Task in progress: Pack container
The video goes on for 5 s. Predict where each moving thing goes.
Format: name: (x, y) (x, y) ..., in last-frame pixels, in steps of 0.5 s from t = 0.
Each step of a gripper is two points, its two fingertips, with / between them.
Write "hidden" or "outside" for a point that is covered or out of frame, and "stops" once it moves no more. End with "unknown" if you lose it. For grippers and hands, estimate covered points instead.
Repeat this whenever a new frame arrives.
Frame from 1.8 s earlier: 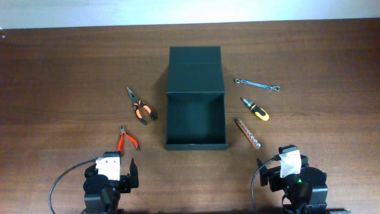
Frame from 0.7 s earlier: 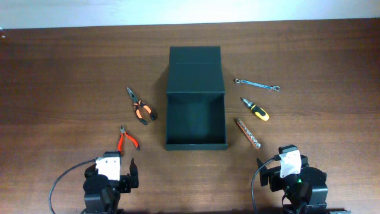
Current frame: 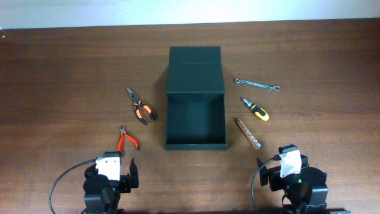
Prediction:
yellow and black screwdriver: (256, 109) (256, 109) (256, 109) (256, 109) (256, 109) (256, 109) (256, 109) (256, 110) (254, 103) (251, 93) (199, 103)
robot's right gripper: (259, 160)/(287, 152) (269, 134)/(302, 124) (271, 68)/(304, 60) (260, 68)/(289, 60) (260, 95)/(286, 88) (255, 115)/(278, 110) (246, 119)/(268, 110) (247, 118)/(264, 110) (254, 117)/(259, 115) (247, 96)/(252, 94) (196, 110)/(199, 106)

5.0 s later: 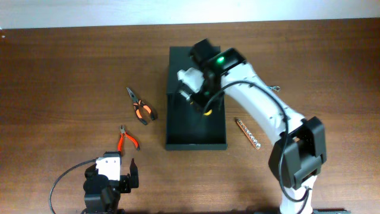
yellow and black screwdriver: (199, 103) (198, 121) (197, 130) stops
orange socket rail: (248, 133) (248, 133) (248, 133) (248, 133) (248, 133) (248, 133) (248, 133) (249, 134) (253, 132) (254, 132) (251, 118)
robot's right gripper: (196, 110)/(199, 106) (196, 127)/(199, 123) (194, 138)/(204, 124) (186, 113)/(200, 96) (226, 106)/(251, 91) (240, 132)/(265, 124) (241, 141)/(265, 134) (243, 142)/(265, 135) (251, 139)/(261, 136) (254, 138)/(256, 137) (252, 127)/(253, 127)

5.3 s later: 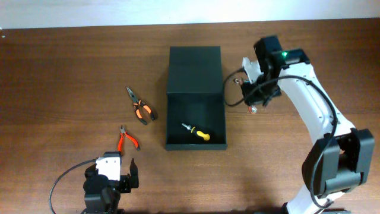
orange socket rail: (247, 96) (203, 103) (200, 114) stops
robot's right gripper: (246, 101)/(247, 100) (200, 108)/(201, 107) (204, 119)/(205, 117) (201, 123)/(208, 113) (212, 84)/(225, 71) (257, 62)/(275, 50) (251, 77)/(266, 67) (248, 86)/(262, 76) (249, 88)/(259, 81) (252, 87)/(255, 85) (253, 90)/(254, 90)

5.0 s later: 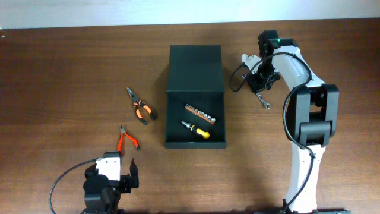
silver ring wrench: (256, 91) (245, 83) (216, 93) (201, 107) (200, 115) (199, 123) stops
robot's left gripper: (102, 163)/(133, 161) (102, 163)/(133, 161) (102, 163)/(133, 161) (102, 163)/(133, 161) (102, 163)/(133, 161) (102, 163)/(133, 161) (102, 163)/(133, 161) (102, 163)/(133, 161) (102, 163)/(133, 161) (102, 163)/(133, 161) (105, 174)/(135, 173)
robot's right gripper: (253, 90)/(254, 90) (242, 81)/(243, 81) (211, 92)/(211, 92) (197, 107)/(197, 107) (197, 120)/(199, 118) (188, 122)/(203, 105) (234, 97)/(260, 73) (263, 150)/(295, 129) (263, 169)/(294, 155) stops

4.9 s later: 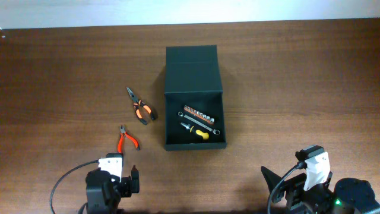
orange and black long-nose pliers: (141, 107) (141, 107) (141, 107) (141, 107) (141, 107) (141, 107) (141, 107) (141, 107) (145, 105) (163, 100) (181, 94)
robot's left gripper: (105, 172)/(135, 170) (93, 149)/(126, 148) (106, 91)/(136, 90) (122, 86)/(146, 74) (126, 119)/(148, 101) (127, 129)/(147, 111) (126, 129)/(144, 112) (129, 129)/(144, 115) (138, 121)/(139, 120) (134, 106)/(135, 104) (167, 92)/(168, 91)

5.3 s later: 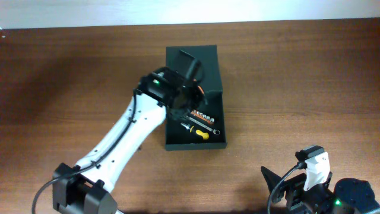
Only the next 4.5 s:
orange and black long-nose pliers: (191, 90) (199, 111) (197, 115) (196, 117) stops
robot's left gripper: (194, 105)/(195, 103) (203, 119)/(205, 117) (202, 126)/(203, 124) (200, 131)/(205, 121) (186, 122)/(196, 102) (126, 142)/(137, 116) (121, 147)/(137, 122) (126, 145)/(144, 124) (130, 146)/(144, 130) (137, 139)/(139, 136)

